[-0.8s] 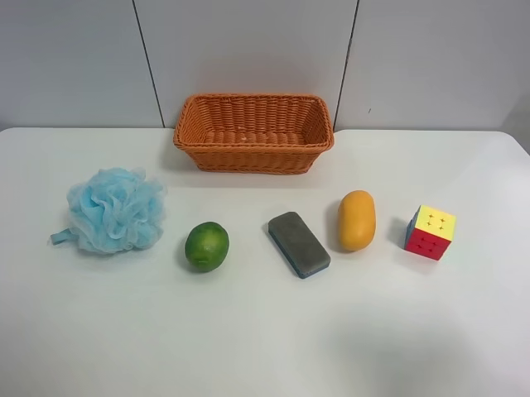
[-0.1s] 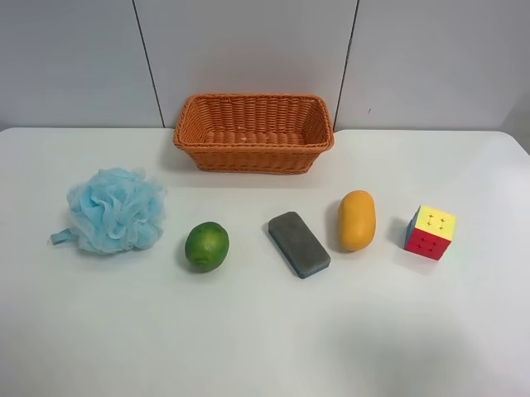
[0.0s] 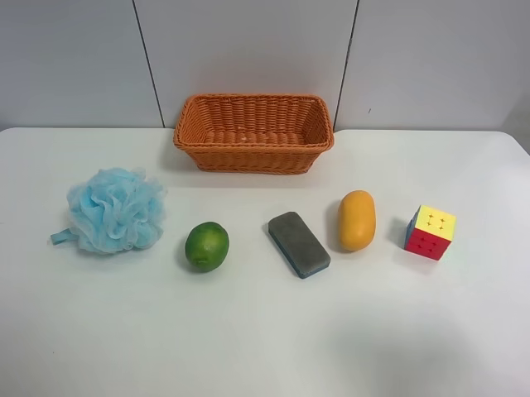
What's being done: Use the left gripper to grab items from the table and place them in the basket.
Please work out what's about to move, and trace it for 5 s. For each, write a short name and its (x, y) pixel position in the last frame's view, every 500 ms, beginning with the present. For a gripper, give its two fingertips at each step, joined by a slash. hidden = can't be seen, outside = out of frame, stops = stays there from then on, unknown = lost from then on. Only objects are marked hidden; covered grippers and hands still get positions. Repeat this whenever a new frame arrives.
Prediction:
green lime: (207, 246) (207, 246) (207, 246) (207, 246) (207, 246) (207, 246) (207, 246) (207, 246) (202, 242) (189, 208) (207, 142)
black gripper: outside outside outside (72, 173)/(159, 181) (132, 212)/(211, 215) (166, 239)/(238, 236) (176, 256)/(244, 252) (188, 255)/(232, 254) (183, 250)/(228, 250) (166, 216)/(218, 217) (186, 149)/(234, 151)

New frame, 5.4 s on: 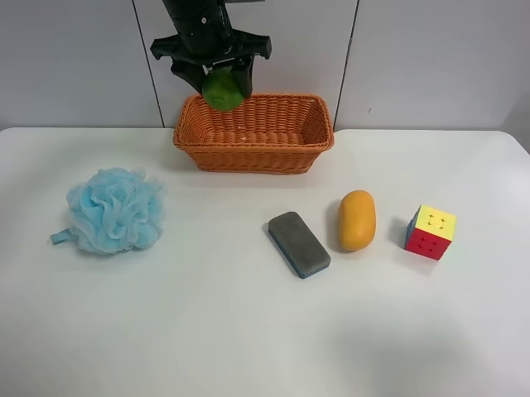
green lime: (224, 88) (240, 109) (251, 125) (244, 131) (243, 139) (247, 140) stops
black gripper: (204, 95)/(247, 98) (223, 115)/(260, 116) (235, 130)/(272, 130) (215, 115)/(268, 117) (158, 68)/(221, 75) (63, 86)/(135, 93) (0, 126)/(75, 129) outside outside outside outside

